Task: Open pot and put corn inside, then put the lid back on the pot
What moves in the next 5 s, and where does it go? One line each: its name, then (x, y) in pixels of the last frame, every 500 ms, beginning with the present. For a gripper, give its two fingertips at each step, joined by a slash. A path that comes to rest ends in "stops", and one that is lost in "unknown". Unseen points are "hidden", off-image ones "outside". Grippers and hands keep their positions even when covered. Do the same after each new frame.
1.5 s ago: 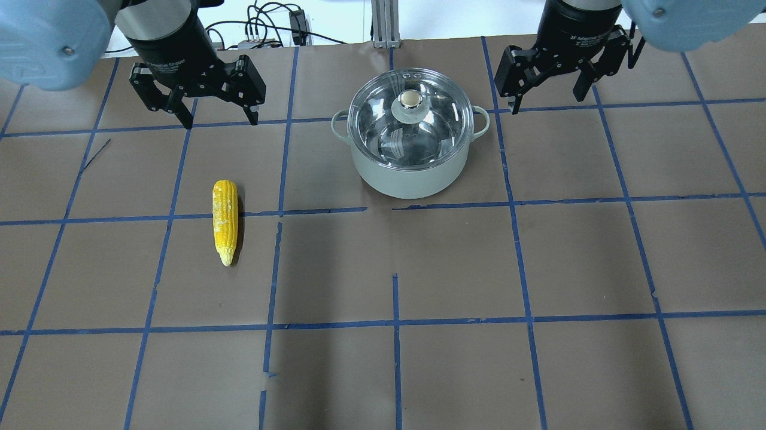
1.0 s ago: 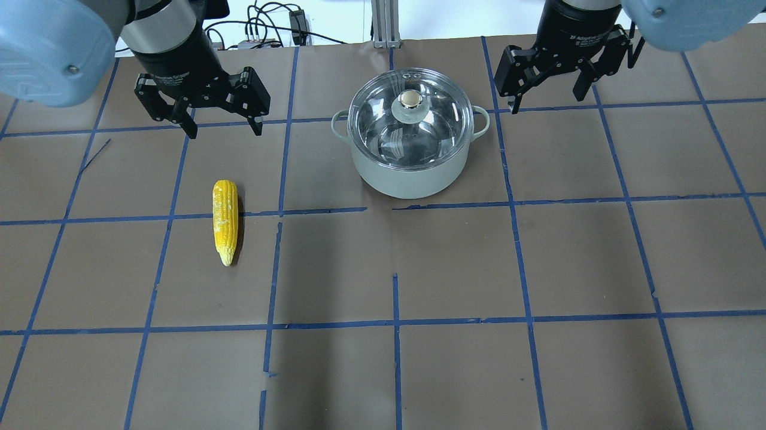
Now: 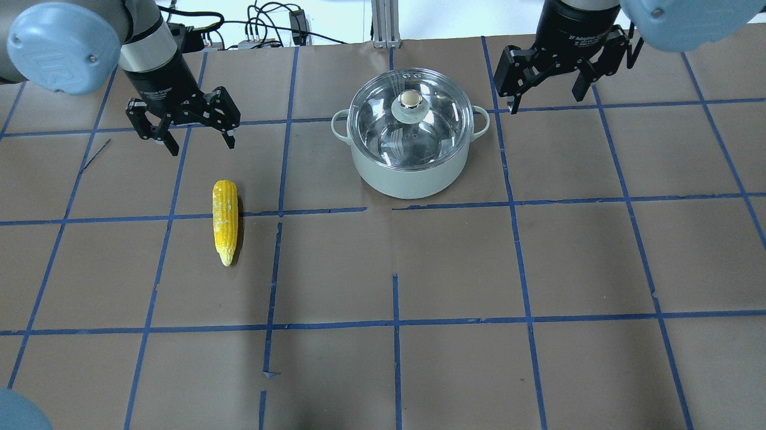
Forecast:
yellow corn cob: (225, 222) (225, 222) (225, 222) (225, 222) (225, 222) (227, 224) (225, 220) (217, 205) (207, 186) (197, 166) (204, 158)
robot's left gripper: (180, 151)/(232, 144) (181, 160)/(230, 152) (195, 177)/(240, 171) (202, 193)/(243, 191) (205, 201)/(245, 198) (212, 207)/(243, 205) (220, 203)/(231, 202) (213, 192)/(225, 191) (195, 164)/(207, 162) (183, 141)/(197, 139) (208, 141)/(222, 138)
robot's right gripper: (513, 109)/(573, 98) (514, 108)/(574, 97) (514, 110)/(574, 98) (514, 110)/(574, 99) (514, 110)/(574, 99) (514, 109)/(574, 98) (514, 107)/(574, 96) (466, 75)/(524, 72) (411, 77)/(463, 75) (398, 88)/(447, 87) (393, 94)/(440, 94)

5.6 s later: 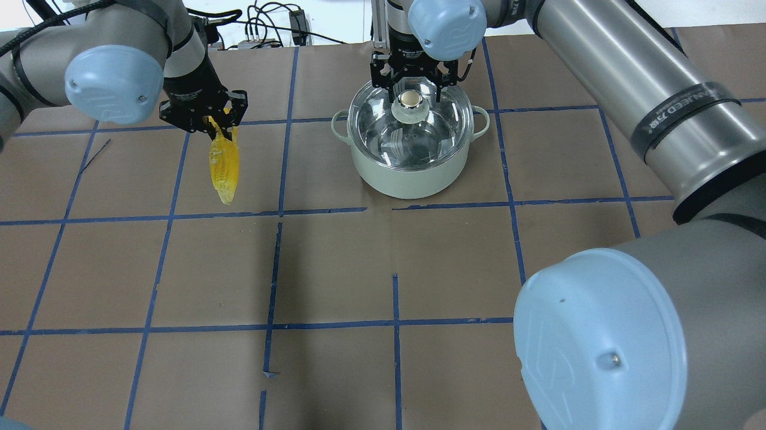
yellow corn cob: (224, 156) (224, 155) (224, 154) (251, 140) (302, 114) (342, 105) (375, 106) (398, 118) (402, 131) stops
glass pot lid with knob: (410, 117) (414, 110) (417, 103) (439, 93) (478, 80) (502, 71) (517, 65) (527, 62) (531, 65) stops
robot's left gripper: (218, 139)/(228, 138) (218, 139)/(228, 137) (218, 138)/(228, 137) (224, 124)/(234, 123) (277, 94)/(288, 92) (351, 77)/(361, 76) (384, 84)/(393, 83) (375, 88)/(406, 86) (359, 83)/(405, 81) (315, 68)/(364, 68) (241, 40)/(296, 41)
robot's right gripper: (394, 100)/(438, 100) (399, 103)/(430, 103) (403, 94)/(428, 94) (436, 70)/(465, 69) (477, 57)/(509, 55) (492, 43)/(525, 42) (514, 33)/(548, 34) (515, 36)/(548, 36) (526, 39)/(560, 40) stops

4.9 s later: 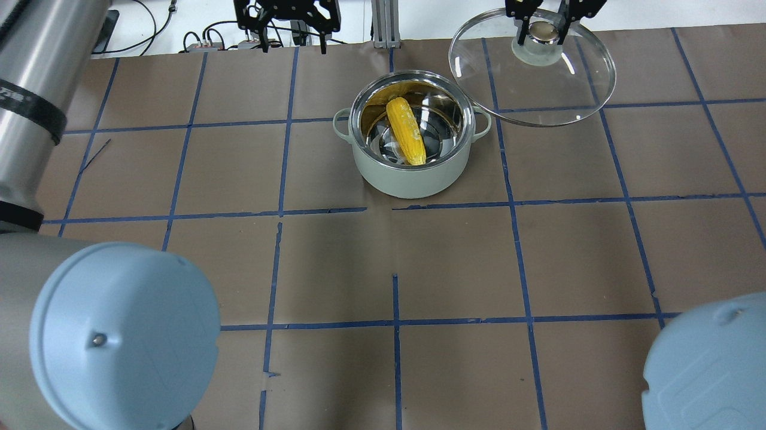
glass pot lid with knob: (533, 68) (529, 70) (518, 71) (452, 80) (422, 92) (413, 102) (409, 107) (408, 110) (408, 112) stops
robot's left gripper: (248, 42)/(303, 43) (190, 65)/(250, 66) (182, 119)/(243, 119) (181, 130)/(242, 129) (183, 131)/(245, 128) (187, 132)/(248, 128) stops
robot's right gripper: (521, 41)/(555, 42) (519, 43)/(553, 44) (508, 45)/(541, 46) (436, 58)/(465, 60) (413, 71)/(439, 74) (404, 83)/(430, 85) (399, 88)/(424, 91) (398, 91)/(423, 93) stops

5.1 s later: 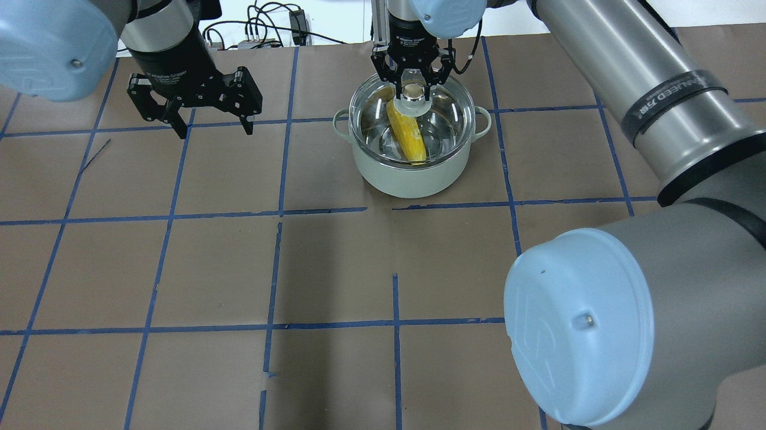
robot's right gripper: (402, 96)/(427, 98) (401, 97)/(427, 99) (395, 82)/(442, 86) (435, 54)/(486, 54) (497, 50)/(556, 45) (516, 48)/(575, 42) (525, 47)/(586, 40) (530, 57)/(593, 50) (533, 84)/(596, 77) (533, 95)/(595, 89) (534, 94)/(596, 88)

